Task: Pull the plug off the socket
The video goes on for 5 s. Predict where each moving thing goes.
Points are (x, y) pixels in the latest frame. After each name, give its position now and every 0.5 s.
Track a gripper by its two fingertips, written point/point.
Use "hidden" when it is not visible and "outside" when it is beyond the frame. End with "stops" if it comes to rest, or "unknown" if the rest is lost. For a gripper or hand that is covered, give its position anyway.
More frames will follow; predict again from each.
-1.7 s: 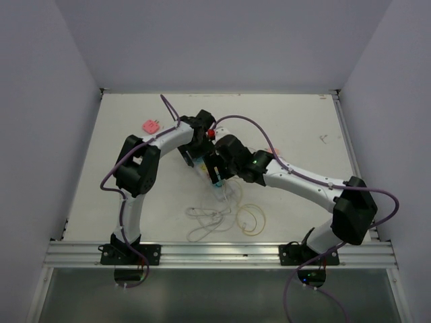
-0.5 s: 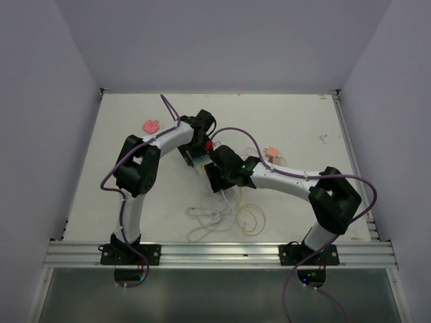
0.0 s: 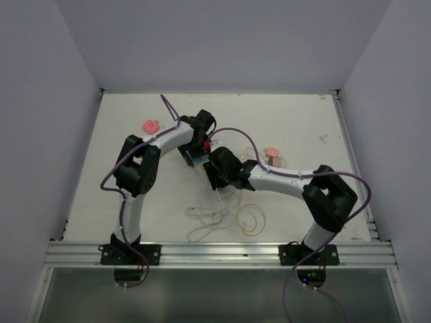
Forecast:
robot's right gripper: (211, 182)/(221, 177) (215, 180)/(220, 177) (216, 177)/(221, 175) (220, 160)/(225, 158) (256, 166)/(261, 165) (252, 173)/(267, 174) (255, 169)/(275, 168) (226, 168)/(241, 161) (212, 171)/(222, 165) (210, 175)/(220, 169) (208, 170)/(213, 167)

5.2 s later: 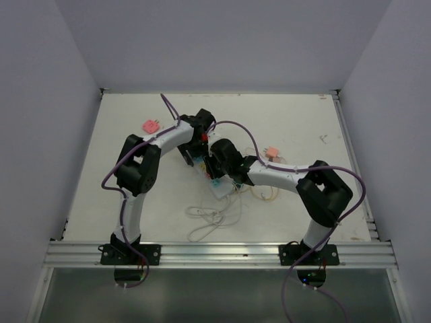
teal plug: (238, 184) hidden hidden hidden (244, 183) (249, 186) stops
orange-yellow plug: (211, 172) (213, 172) (213, 172) hidden hidden hidden (271, 177) (267, 182) stops
robot's left gripper: (193, 165)/(208, 155) (194, 166)/(210, 157) (194, 167)/(210, 158) (194, 167)/(210, 158) (195, 166)/(210, 157) (193, 164)/(209, 155) (192, 161)/(208, 153) (185, 157)/(205, 150) (170, 124)/(193, 119) (102, 115)/(134, 110) (58, 140)/(92, 135)
robot's right gripper: (208, 170)/(213, 167) (210, 171)/(215, 168) (210, 171)/(215, 168) (208, 156)/(213, 153) (248, 162)/(255, 161) (275, 167)/(281, 168) (264, 172)/(279, 176) (263, 159)/(284, 162) (285, 137)/(311, 138) (328, 147)/(361, 148) (344, 166)/(380, 167)

